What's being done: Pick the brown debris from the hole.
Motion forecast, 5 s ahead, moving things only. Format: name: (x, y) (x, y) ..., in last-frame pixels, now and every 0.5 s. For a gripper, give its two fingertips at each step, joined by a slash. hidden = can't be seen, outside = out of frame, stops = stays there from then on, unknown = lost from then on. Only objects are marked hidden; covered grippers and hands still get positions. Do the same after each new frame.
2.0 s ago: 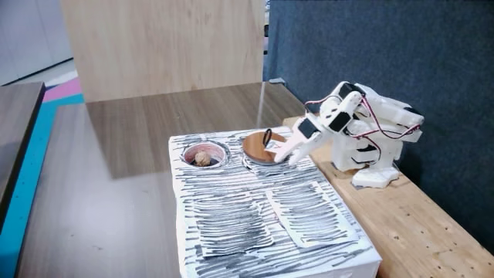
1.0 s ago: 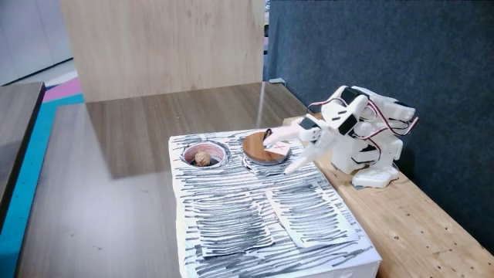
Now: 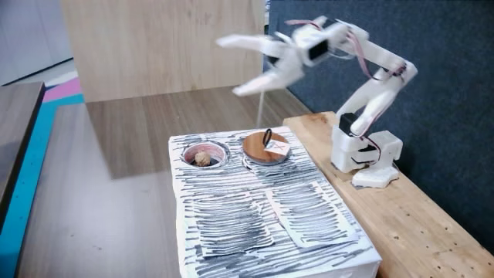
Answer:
gripper: (230, 91)/(216, 60) (177, 51)/(162, 23) (200, 80)/(179, 60) (203, 93)/(186, 80) (197, 109)/(187, 103) (201, 132)/(190, 128) (211, 139)/(201, 136) (212, 144)/(202, 141) (213, 152)/(200, 150) (215, 156)/(199, 153) (218, 160)/(202, 158)

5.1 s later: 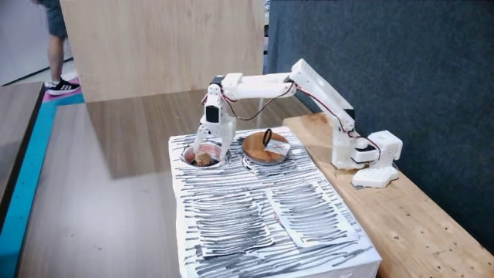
brown crumpled debris ball: (202, 159) (202, 159) (202, 159) (203, 159) (203, 159) (203, 160) (204, 160) (206, 158) (209, 156) (211, 154) (207, 140)
gripper: (219, 161)/(202, 159) (219, 162)/(202, 160) (207, 148)/(190, 143) (210, 153)/(193, 149) (215, 165)/(199, 162) (217, 169)/(201, 167) (217, 169)/(201, 167) (218, 167)/(203, 164) (218, 166)/(213, 166) (218, 166)/(218, 166) (207, 144)/(206, 144)

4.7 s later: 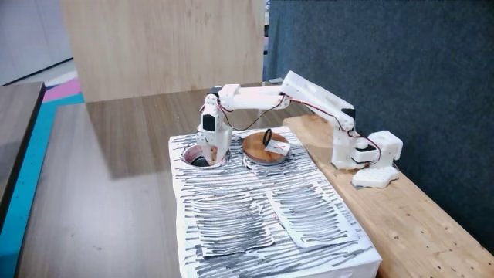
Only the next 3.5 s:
brown crumpled debris ball: (211, 154) (204, 131) (203, 119) (207, 125) (226, 165) (253, 222) stops
gripper: (218, 165)/(217, 165) (200, 129)/(200, 129) (212, 116)/(212, 116) (216, 128)/(216, 128) (216, 129)/(209, 128) (215, 130)/(201, 126) stops

